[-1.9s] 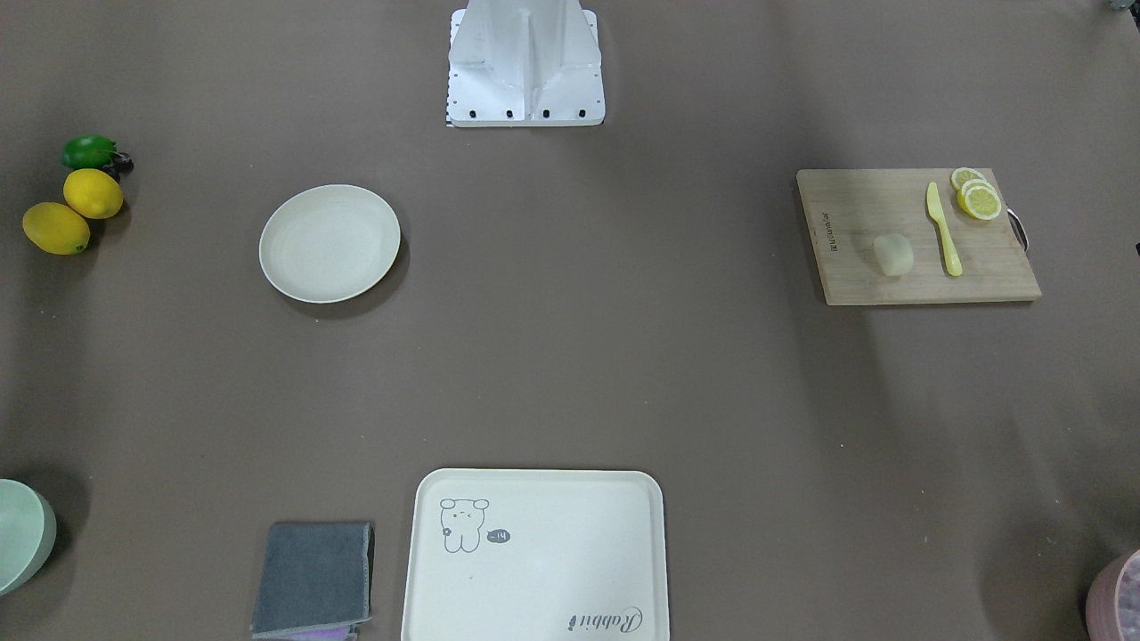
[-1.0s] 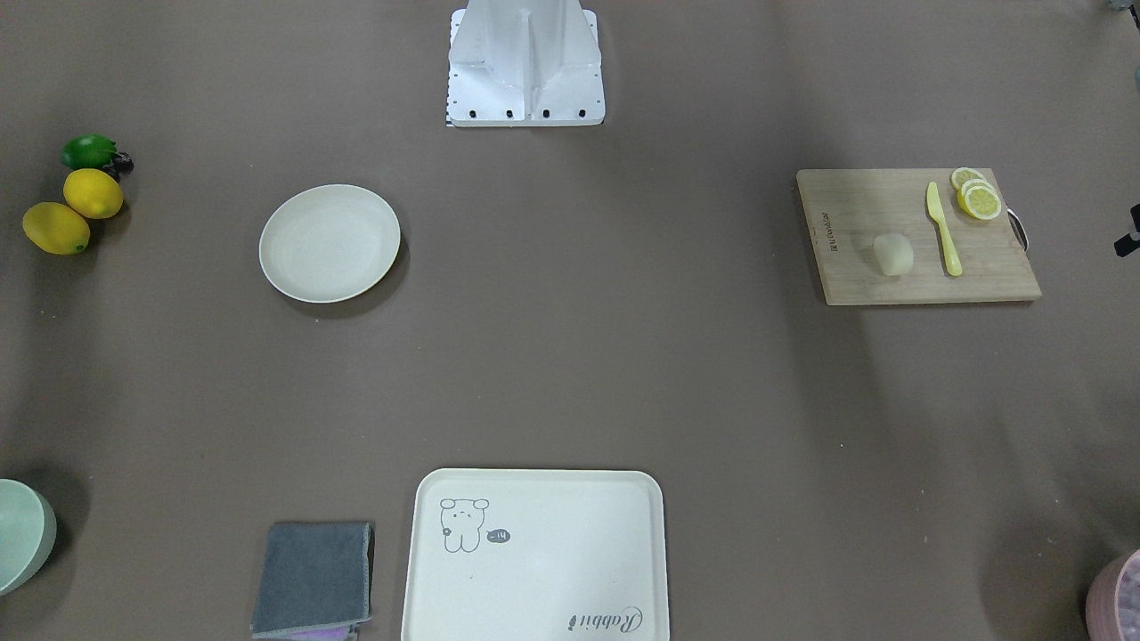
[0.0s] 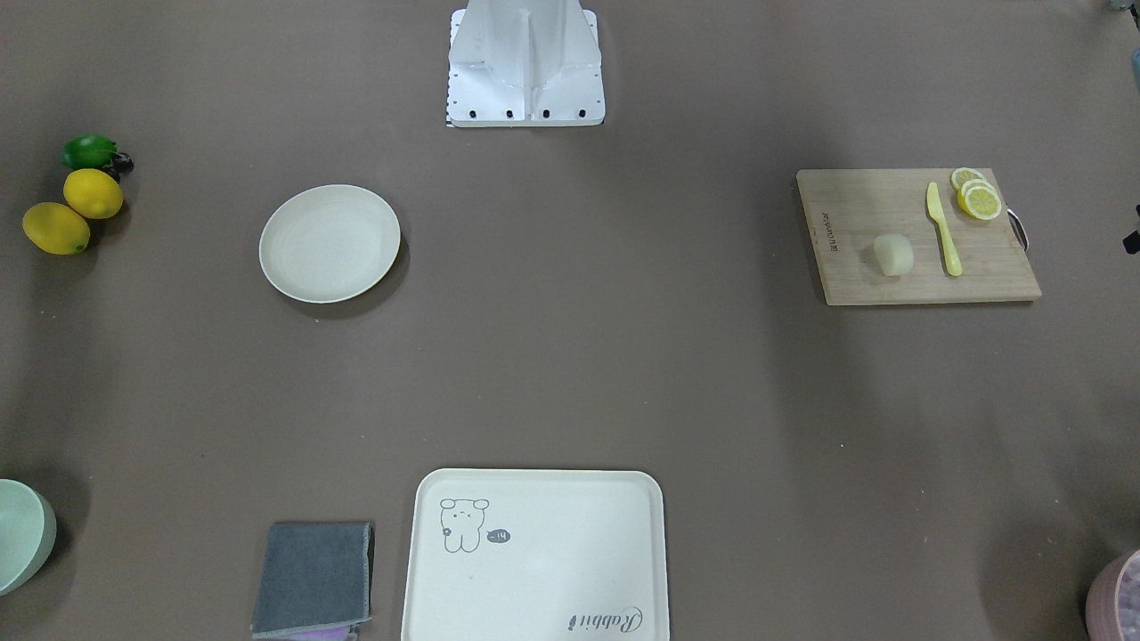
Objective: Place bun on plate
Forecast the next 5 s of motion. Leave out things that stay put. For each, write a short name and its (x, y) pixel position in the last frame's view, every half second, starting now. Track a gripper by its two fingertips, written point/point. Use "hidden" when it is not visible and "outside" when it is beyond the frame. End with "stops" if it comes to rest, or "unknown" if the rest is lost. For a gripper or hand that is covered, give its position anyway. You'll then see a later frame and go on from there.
round cream plate: (330, 244) (330, 244) (330, 244) (330, 244) (330, 244) (330, 244) (330, 244) (333, 245) (342, 246) (363, 248) (442, 252)
robot's left gripper: outside/(1121, 259) outside/(1120, 256) outside/(1111, 260) outside/(1098, 259) stops
robot's right gripper: outside outside outside (127, 304)/(60, 312) (244, 285)/(192, 294) (273, 270)/(239, 278) (278, 263)/(259, 268) (278, 262)/(263, 266) (280, 261)/(271, 263) (291, 258)/(289, 259) (388, 256)/(386, 256)

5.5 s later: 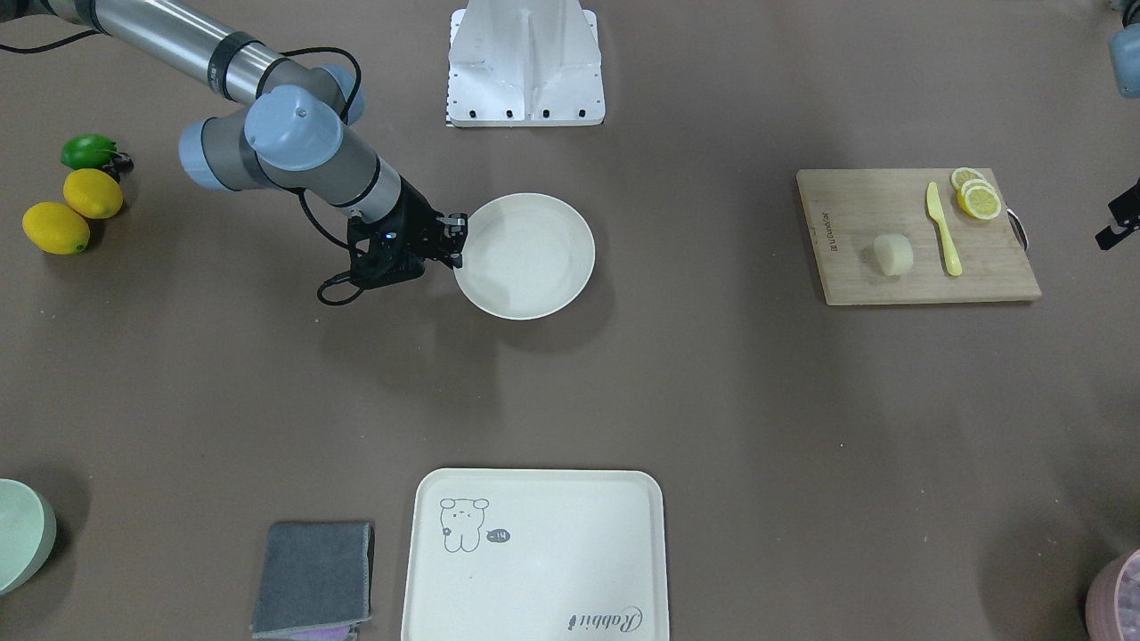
pale bun: (892, 255) (892, 255) (892, 255) (892, 255) (895, 255) (880, 256) (852, 258) (791, 258) (674, 252) (557, 246) (539, 247)
robot's left gripper: outside/(1093, 254) (1084, 263)/(1027, 261) (993, 264)/(942, 267) (934, 259)/(886, 264) (921, 247)/(878, 251) (907, 252)/(878, 255) (873, 253)/(866, 253) (785, 265)/(779, 265) (637, 259)/(632, 259) (548, 241)/(544, 241) (535, 244)/(520, 244)
robot's right gripper: (465, 267)/(463, 268) (470, 269)/(468, 270) (477, 267)/(442, 275) (408, 284)/(351, 292) (346, 290)/(288, 300) (335, 285)/(278, 295) (326, 279)/(269, 289) (285, 284)/(227, 292) (155, 289)/(95, 300) (90, 284)/(28, 294) (55, 279)/outside

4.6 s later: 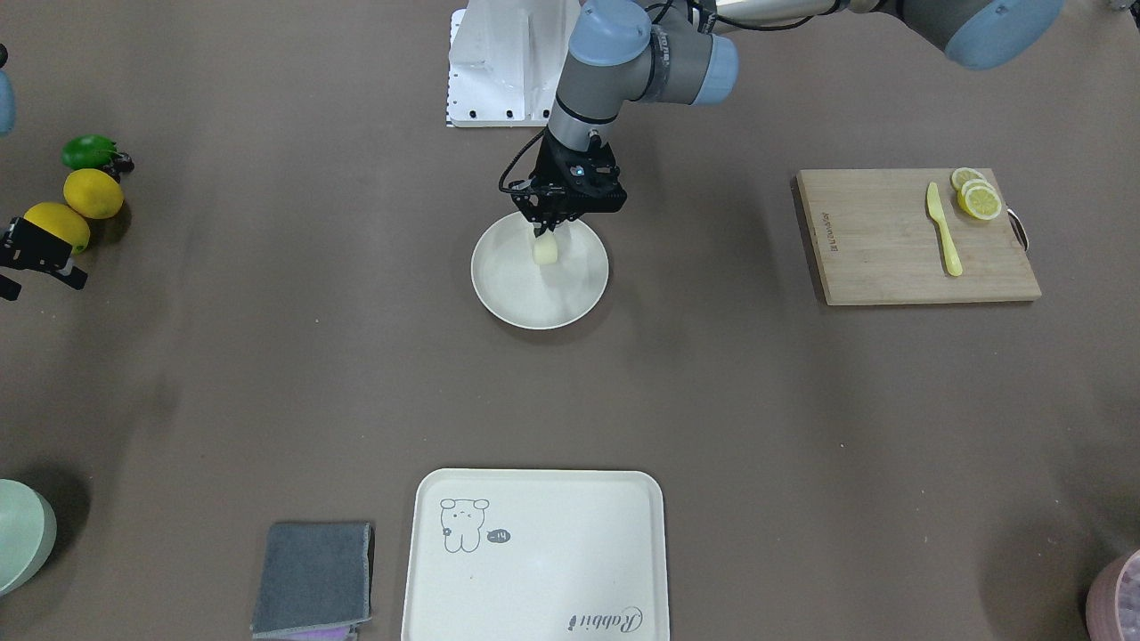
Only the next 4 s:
robot's left gripper: (544, 240)/(539, 240) (536, 244)/(519, 245) (540, 244)/(515, 245) (572, 241)/(514, 240) (723, 267)/(659, 262) (1033, 289)/(963, 271) (1128, 253)/(1063, 233) (1133, 243)/(1070, 227) (1133, 243)/(1070, 227)
robot's right gripper: (84, 283)/(22, 294) (55, 278)/outside (54, 276)/outside (29, 277)/outside outside outside stops

